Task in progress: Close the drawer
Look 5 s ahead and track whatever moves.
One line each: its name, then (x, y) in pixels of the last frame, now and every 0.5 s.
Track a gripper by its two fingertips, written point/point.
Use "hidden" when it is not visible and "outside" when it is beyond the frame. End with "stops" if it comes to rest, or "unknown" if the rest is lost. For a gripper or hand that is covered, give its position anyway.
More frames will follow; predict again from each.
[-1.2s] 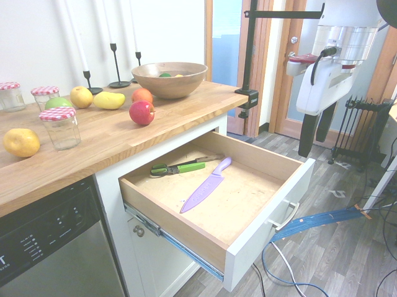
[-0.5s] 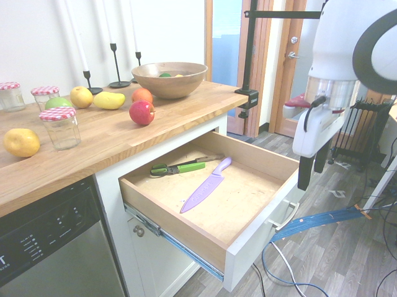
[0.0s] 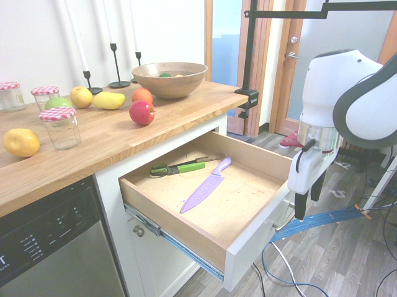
white wooden drawer: (220, 201) (220, 201) (220, 201) (220, 201) (214, 198) (205, 192) (193, 184) (183, 178) (178, 175) stops
purple knife: (207, 186) (207, 186) (207, 186) (207, 186) (200, 182) (189, 176) (174, 169) (164, 163) hidden hidden hidden
green scissors: (176, 169) (176, 169) (176, 169) (176, 169) (171, 166) (162, 161) (156, 158) hidden hidden hidden hidden
wooden-handled knife: (198, 160) (198, 160) (198, 160) (198, 160) (193, 158) (184, 154) (177, 150) hidden hidden hidden hidden
robot gripper: (299, 219)/(315, 200) (299, 236)/(313, 217) (300, 237)/(310, 225) (300, 232)/(305, 227) (287, 222)/(291, 220) (269, 210)/(272, 209) (245, 196)/(248, 196) (221, 180)/(224, 180) (205, 172)/(209, 171) (198, 173)/(201, 172) (206, 179)/(209, 178)

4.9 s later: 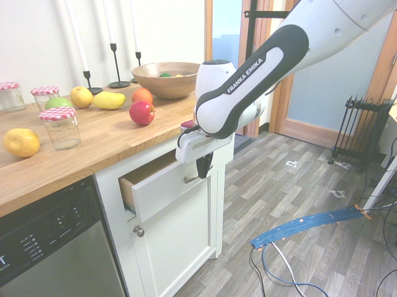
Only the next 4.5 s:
white wooden drawer: (176, 173) (176, 173) (176, 173) (176, 173) (174, 172) (172, 171) (170, 169) stops
robot gripper: (202, 178)/(205, 178) (223, 181)/(226, 179) (230, 186)/(233, 185) (219, 188)/(222, 188) (206, 183)/(209, 182) (196, 179)/(199, 178) (192, 176)/(196, 175) (196, 175)/(199, 174) (205, 181)/(208, 181) (235, 180)/(239, 179)

